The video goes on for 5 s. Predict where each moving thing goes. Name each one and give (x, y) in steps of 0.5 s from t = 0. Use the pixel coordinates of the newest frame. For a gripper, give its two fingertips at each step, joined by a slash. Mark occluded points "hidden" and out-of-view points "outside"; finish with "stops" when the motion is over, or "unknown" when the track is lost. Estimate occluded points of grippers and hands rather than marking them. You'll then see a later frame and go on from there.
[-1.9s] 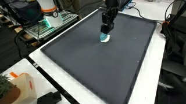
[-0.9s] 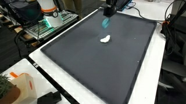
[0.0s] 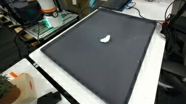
gripper: outside outside outside outside (86, 7)/(93, 2) (92, 6)/(98, 1) (97, 23)/(104, 17) (97, 34)/(103, 28) (99, 34)/(105, 28) (101, 33)/(107, 27) (102, 32)/(107, 26)

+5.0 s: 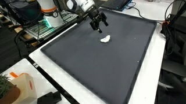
gripper: (102, 32)/(107, 26) (104, 31)/(110, 25) (104, 33)/(111, 27) (104, 34)/(111, 27) (102, 36)/(110, 30) (105, 34)/(113, 28) (108, 34)/(115, 28) (111, 31)/(119, 26) (109, 29)/(117, 25) (108, 29)/(117, 25) (106, 29)/(115, 25)

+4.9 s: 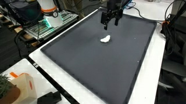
gripper: (106, 30)/(116, 26) (109, 29)/(118, 24) (108, 32)/(118, 27) (109, 32)/(120, 26) (110, 36)/(121, 30) (110, 41)/(121, 36) (110, 45)/(121, 40) (107, 46)/(118, 41) (106, 45)/(116, 41) (104, 47)/(114, 42) (112, 38)/(122, 32)

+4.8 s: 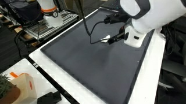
gripper: (109, 43)/(119, 38) (115, 32)/(125, 26) (110, 22)/(120, 16) (107, 20)/(118, 15) (104, 20)/(115, 15) (95, 10)/(106, 6) (92, 7)/(102, 4) (93, 8)/(102, 4) (91, 7)/(100, 3) (91, 7)/(100, 3) (93, 5)/outside

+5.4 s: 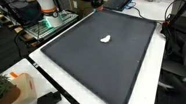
teal dough tool: (96, 9) (97, 8) (96, 8) (96, 8) (97, 8) (97, 9) (98, 8) (99, 10) (98, 7) (98, 9) (101, 13)
gripper: (95, 4)/outside (95, 4)/outside (96, 4)/(102, 0) (96, 3)/outside (96, 4)/outside (97, 3)/outside (97, 3)/outside (99, 3)/outside outside outside (102, 0)/outside

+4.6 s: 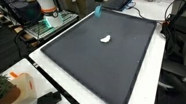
teal dough tool: (99, 10) (101, 14) (103, 19) (101, 28) (102, 32) (104, 34) (104, 35) (103, 37) (103, 39) (103, 22) (97, 3)
gripper: outside (102, 0)/outside (105, 7)/(105, 4) (102, 19)/(101, 15) (105, 23)/(104, 19) (106, 24)/(105, 21) (106, 27)/(105, 24) (103, 31)/(103, 26) (103, 33)/(104, 28) (105, 12)/(105, 8) outside

